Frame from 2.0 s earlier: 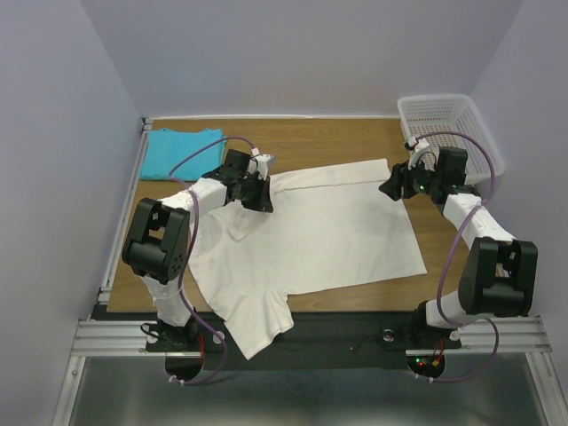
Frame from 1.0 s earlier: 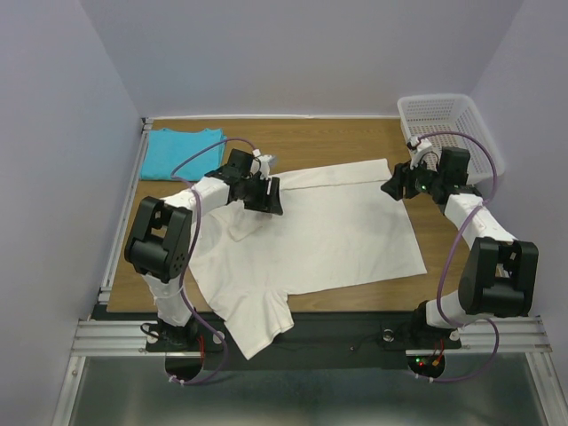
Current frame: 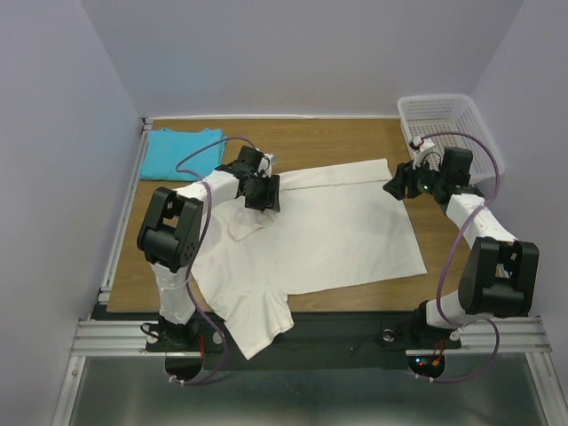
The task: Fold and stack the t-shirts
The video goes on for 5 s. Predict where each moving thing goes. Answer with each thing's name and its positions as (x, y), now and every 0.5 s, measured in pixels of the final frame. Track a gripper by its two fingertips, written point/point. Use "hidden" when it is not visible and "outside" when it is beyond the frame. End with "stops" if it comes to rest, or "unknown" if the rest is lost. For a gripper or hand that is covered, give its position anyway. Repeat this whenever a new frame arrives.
robot's left gripper: (266, 209)/(280, 210) (282, 214)/(295, 216) (251, 172)/(277, 177) (222, 243)/(242, 230) (230, 281)/(250, 265) (232, 218)/(258, 216) (174, 206)/(202, 198) (169, 210)/(197, 201) (166, 213)/(193, 204) (168, 212)/(196, 204) (170, 212)/(199, 204)
robot's right gripper: (383, 186)/(395, 180) (384, 185)/(395, 180) (385, 190)/(395, 181) (397, 249)/(396, 233) (400, 265)/(399, 249) (361, 274)/(353, 257) (300, 324)/(287, 310) (276, 337)/(266, 320) (275, 336)/(267, 320) (278, 338)/(268, 323) (281, 340)/(271, 328)

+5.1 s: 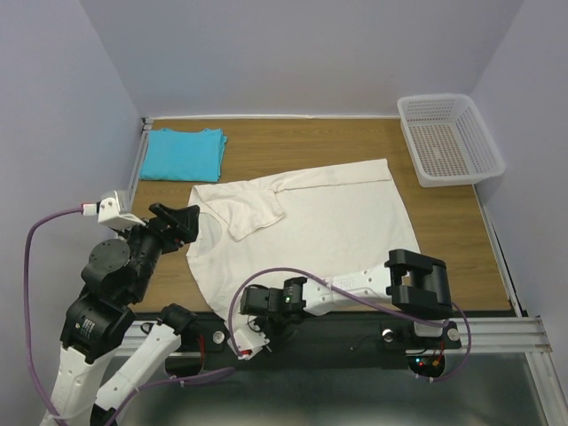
robot's left gripper: (171, 212)/(199, 204) (182, 212)/(211, 211) (219, 201)/(246, 226) (236, 213)/(252, 249) (250, 230)/(257, 264) (255, 236)/(260, 260) (259, 232)/(264, 246) (255, 226)/(263, 250) (249, 244)/(254, 260) (248, 248)/(248, 248) (249, 250)/(249, 250)
robot's right gripper: (279, 338)/(272, 328) (266, 309)/(266, 309) (267, 280)/(267, 280) (271, 267)/(271, 267) (271, 256)/(271, 256) (272, 249)/(272, 249) (272, 249)/(272, 249) (272, 249)/(272, 249) (272, 249)/(272, 249) (273, 251)/(272, 242) (356, 238)/(356, 223)

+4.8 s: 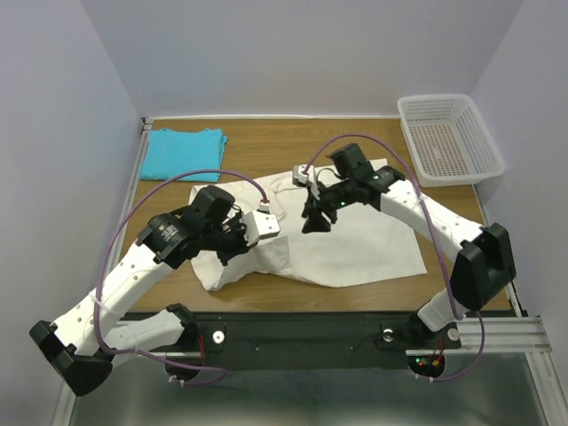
robot's left gripper: (248, 250)/(248, 250) (249, 251)/(249, 251) (247, 252)/(247, 252) (247, 252)/(247, 252) (247, 254)/(247, 254) (246, 254)/(246, 254) (244, 253)/(244, 253) (240, 255)/(240, 255) (235, 246)/(235, 246) (226, 236)/(226, 236) (223, 225)/(223, 225)
robot's right gripper: (301, 232)/(302, 218) (413, 265)/(415, 250) (425, 281)/(424, 267) (419, 284)/(419, 273) (417, 272)/(417, 272) (413, 253)/(413, 253) (415, 239)/(415, 239) (416, 236)/(416, 236) (413, 230)/(413, 230) (411, 224)/(411, 224) (409, 215)/(409, 215)

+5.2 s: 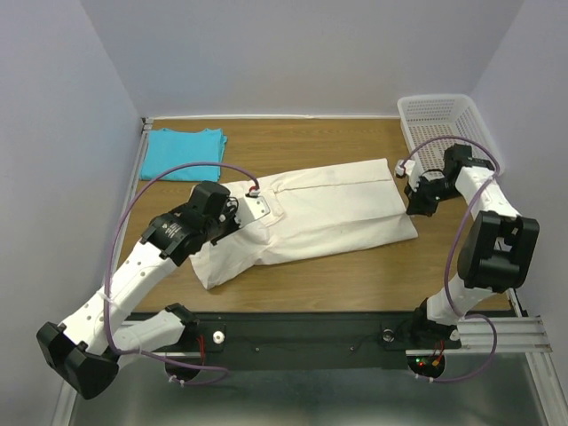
robot's left gripper: (223, 220)/(223, 220) (225, 211)/(225, 211) (226, 205)/(226, 205) (226, 202)/(226, 202) (226, 199)/(226, 199) (227, 199)/(227, 199) (227, 199)/(227, 199) (228, 199)/(228, 199) (230, 199)/(230, 199) (230, 197)/(230, 197) (236, 195)/(236, 195)
robot's right gripper: (407, 213)/(407, 213) (404, 211)/(404, 211) (404, 209)/(404, 209) (402, 212)/(402, 212) (404, 210)/(404, 210) (402, 210)/(402, 210) (401, 208)/(401, 208) (397, 200)/(401, 196) (373, 211)/(376, 207) (366, 217)/(369, 212) (366, 220)/(368, 215)

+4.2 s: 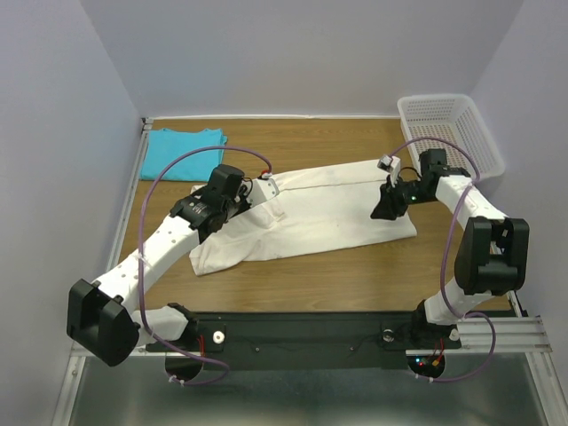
robot's left gripper: (229, 198)/(229, 198) (233, 196)/(233, 196) (238, 195)/(238, 195) (243, 193)/(243, 193) (245, 194)/(245, 194) (247, 190)/(247, 190) (247, 188)/(247, 188) (250, 184)/(250, 184) (258, 186)/(258, 186) stops

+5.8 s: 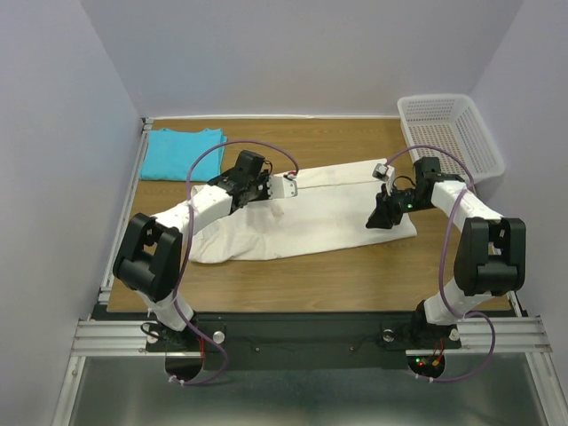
robot's left gripper: (253, 186)/(253, 186) (247, 187)/(247, 187) (234, 202)/(234, 202) (229, 207)/(229, 207) (229, 206)/(229, 206) (226, 209)/(226, 209) (227, 211)/(227, 211) (227, 211)/(227, 211) (230, 205)/(230, 205) (234, 193)/(234, 193) (239, 186)/(239, 186)
robot's right gripper: (365, 226)/(368, 221) (366, 225)/(368, 220) (364, 226)/(367, 221) (315, 216)/(315, 212) (257, 208)/(260, 206) (253, 203)/(259, 200) (252, 206)/(258, 203) (252, 206)/(252, 206) (261, 196)/(261, 196) (271, 202)/(271, 202) (274, 189)/(274, 189)

